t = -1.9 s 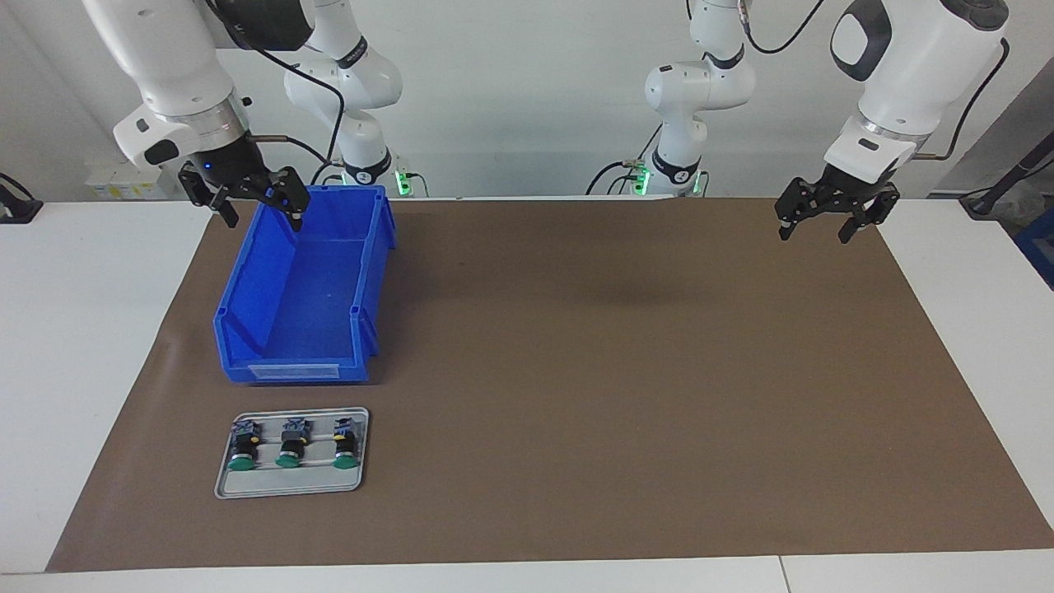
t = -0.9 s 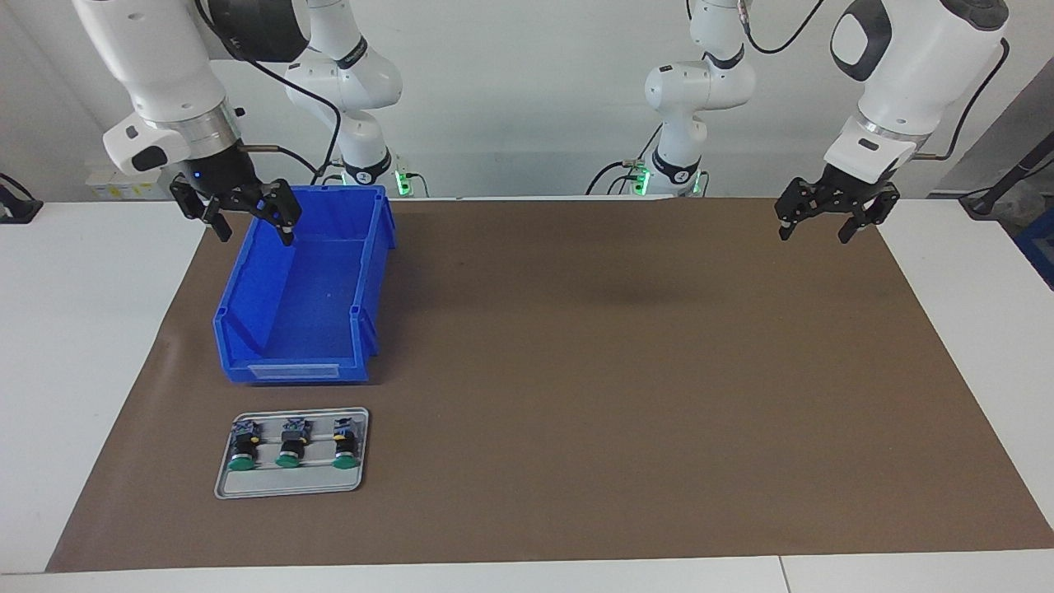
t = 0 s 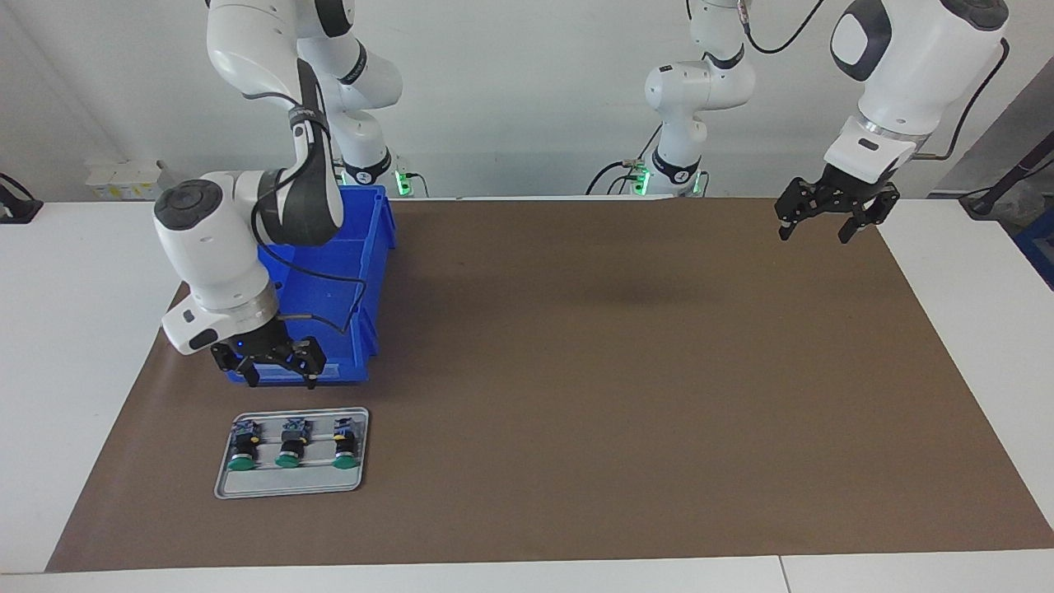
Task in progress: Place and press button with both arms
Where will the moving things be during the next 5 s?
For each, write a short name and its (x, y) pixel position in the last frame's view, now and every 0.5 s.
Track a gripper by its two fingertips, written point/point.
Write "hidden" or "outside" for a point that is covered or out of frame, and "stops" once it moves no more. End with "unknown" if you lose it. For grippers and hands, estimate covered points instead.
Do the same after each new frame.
green-capped push button: (293, 443) (293, 443) (305, 437) (351, 414) (396, 391) (453, 362) (530, 316) (573, 314) (591, 313) stops
robot's right gripper: (257, 383)/(310, 385) (257, 423)/(306, 423) (276, 432)/(313, 430) (285, 430)/(307, 428) (331, 390)/(352, 396) (464, 347)/(477, 360) (544, 304)/(551, 318) (585, 307)/(589, 321) (601, 304)/(605, 318) (594, 302)/(600, 323) (570, 292)/(578, 325)

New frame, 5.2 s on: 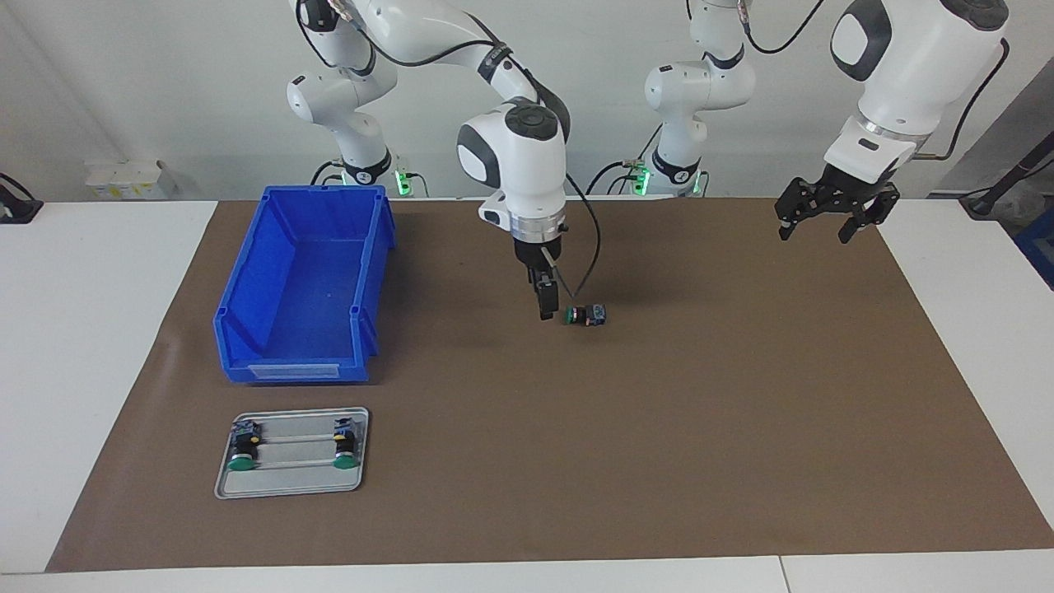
robot's left gripper: (787, 236)/(843, 237) (786, 236)/(842, 238) (762, 234)/(818, 239) (691, 228)/(746, 249) (622, 235)/(656, 270) (592, 265)/(611, 300) (596, 274)/(608, 311) (574, 290)/(581, 326) (569, 300)/(575, 335) (572, 300)/(578, 334) (572, 310)/(576, 331)
robot's right gripper: (534, 284)/(545, 317) (417, 289)/(443, 321) (287, 279)/(333, 296) (222, 257)/(277, 262) (214, 239)/(274, 241) (219, 224)/(281, 224) (234, 223)/(295, 223) stops

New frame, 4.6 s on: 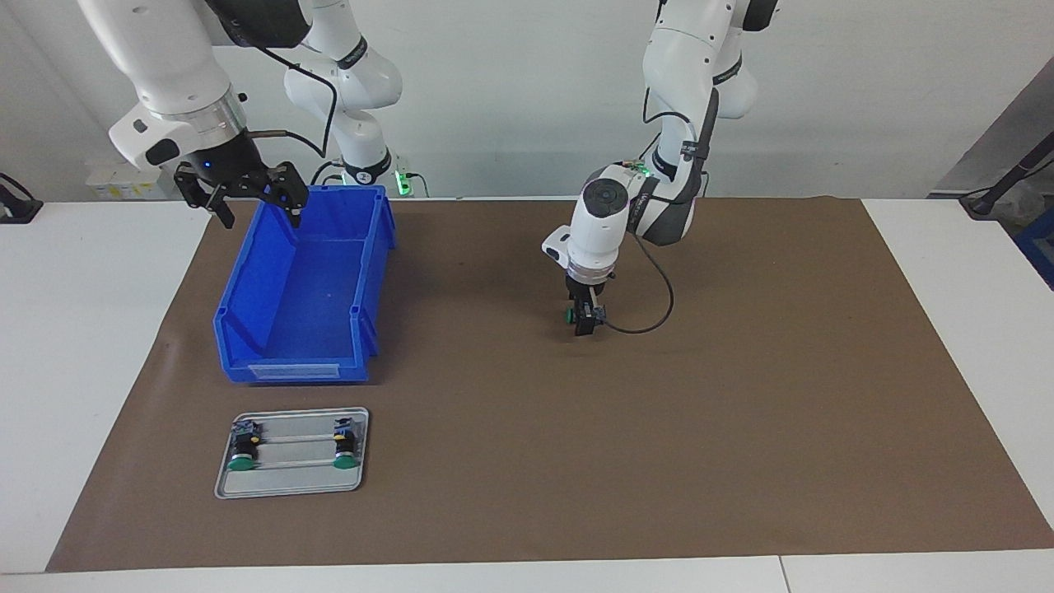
green-capped push button: (585, 315) (589, 321) (594, 328) (599, 334) (592, 340) (583, 344) (576, 340) (581, 324) (587, 310) (592, 305) (596, 302)
robot's left gripper: (572, 301)/(579, 334) (572, 311)/(576, 331) (578, 320)/(580, 332) (586, 335)/(590, 347) (574, 344)/(580, 357) (567, 346)/(573, 360) (560, 341)/(566, 354) (566, 321)/(571, 334) (574, 307)/(579, 320) (591, 299)/(595, 312) (592, 288)/(596, 301)

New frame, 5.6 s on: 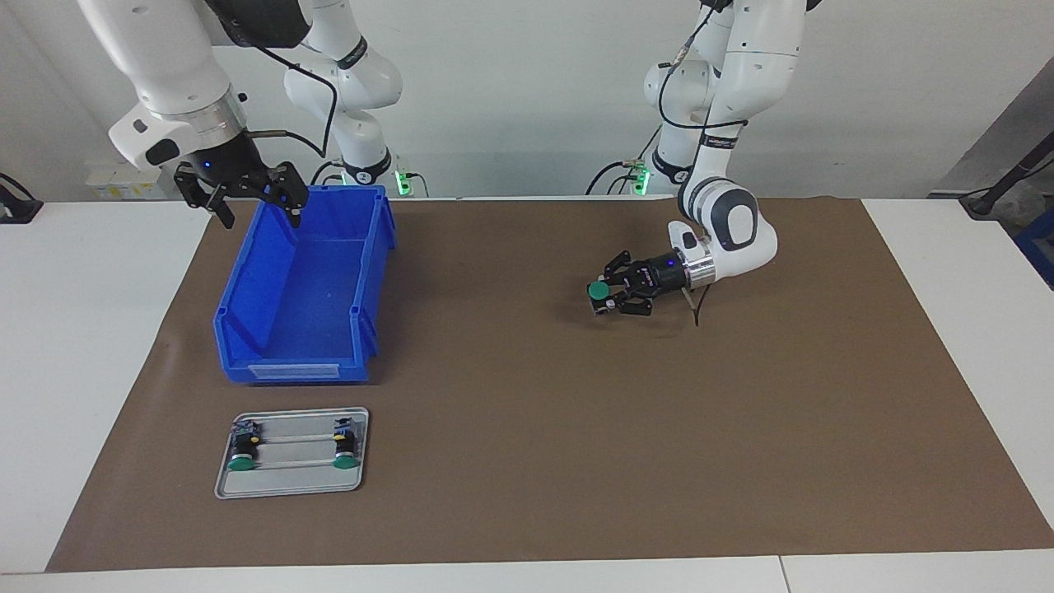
robot's left gripper: (590, 292)/(595, 306) (584, 295)/(588, 308) (582, 295)/(586, 308) (587, 286)/(598, 319) (587, 283)/(599, 318) (587, 280)/(598, 315) (590, 282)/(602, 315) (624, 284)/(638, 316) (689, 284)/(701, 323) (759, 252)/(776, 299) (723, 225)/(766, 254)

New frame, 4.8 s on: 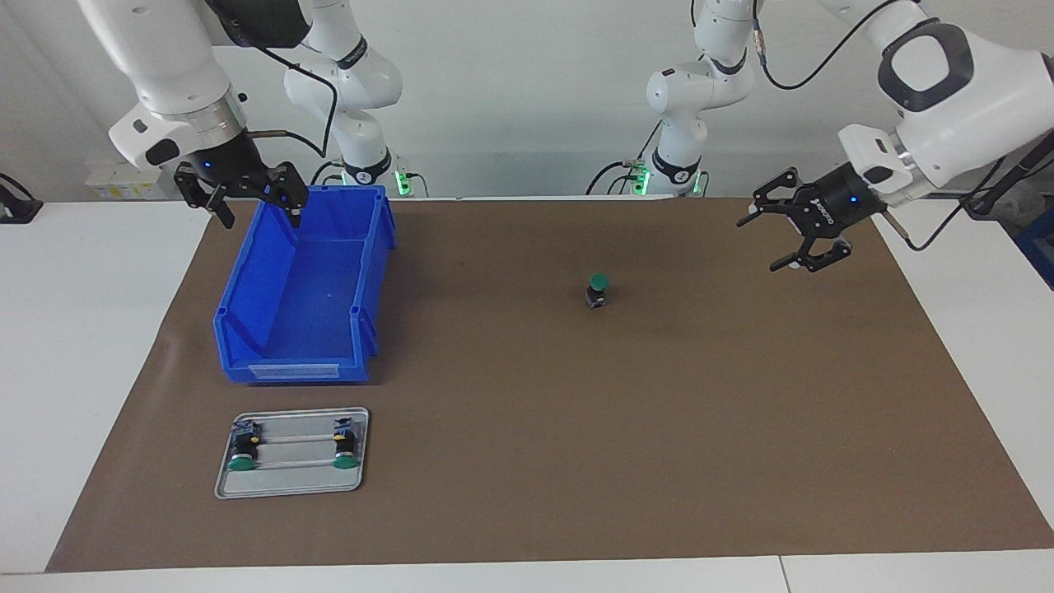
robot's left gripper: (743, 226)/(774, 266) (706, 228)/(760, 246) (773, 238)/(831, 243) (799, 229)/(855, 234) (798, 226)/(855, 231) (794, 229)/(843, 234) (728, 241)/(731, 242) (623, 282)/(624, 282) (613, 296)/(614, 296) (602, 289)/(602, 289) (602, 285)/(602, 285)

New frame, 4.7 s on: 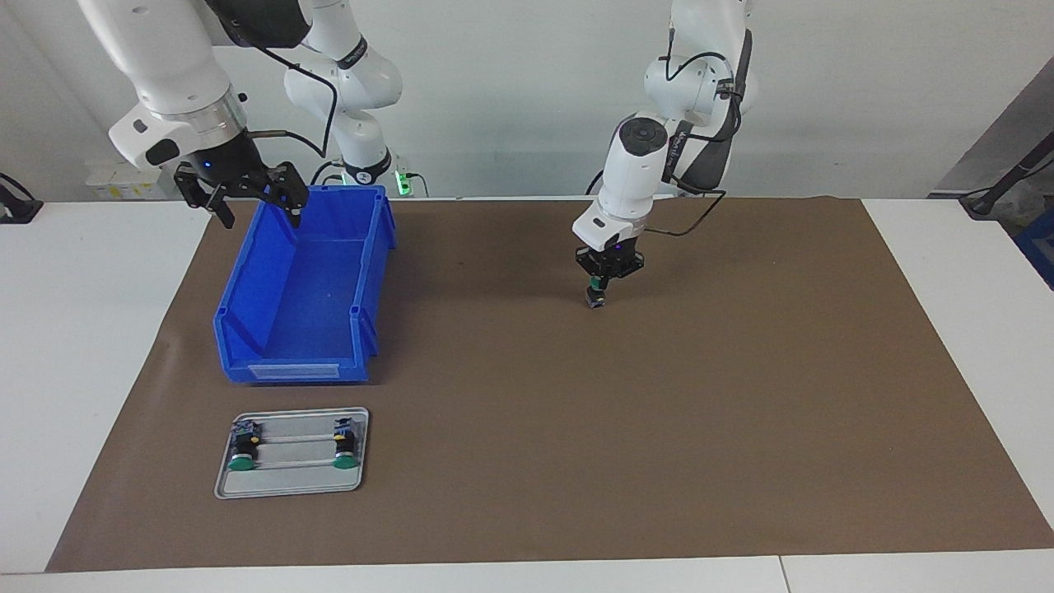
robot's left gripper: (601, 287)/(602, 287) (602, 285)/(602, 285) (600, 284)/(600, 284) (600, 286)/(600, 286) (599, 287)/(599, 287) (641, 282)/(642, 282) (777, 264)/(777, 264) (777, 240)/(786, 240) (742, 239)/(795, 242) (738, 238)/(792, 241) (753, 244)/(806, 243)
robot's right gripper: (233, 223)/(295, 223) (233, 223)/(295, 223) (233, 223)/(295, 223) (233, 223)/(295, 223) (233, 223)/(295, 223) (239, 224)/(302, 224) (334, 223)/(394, 225) (443, 226)/(497, 229) (532, 254)/(583, 256) (566, 270)/(613, 271) (581, 281)/(623, 280)

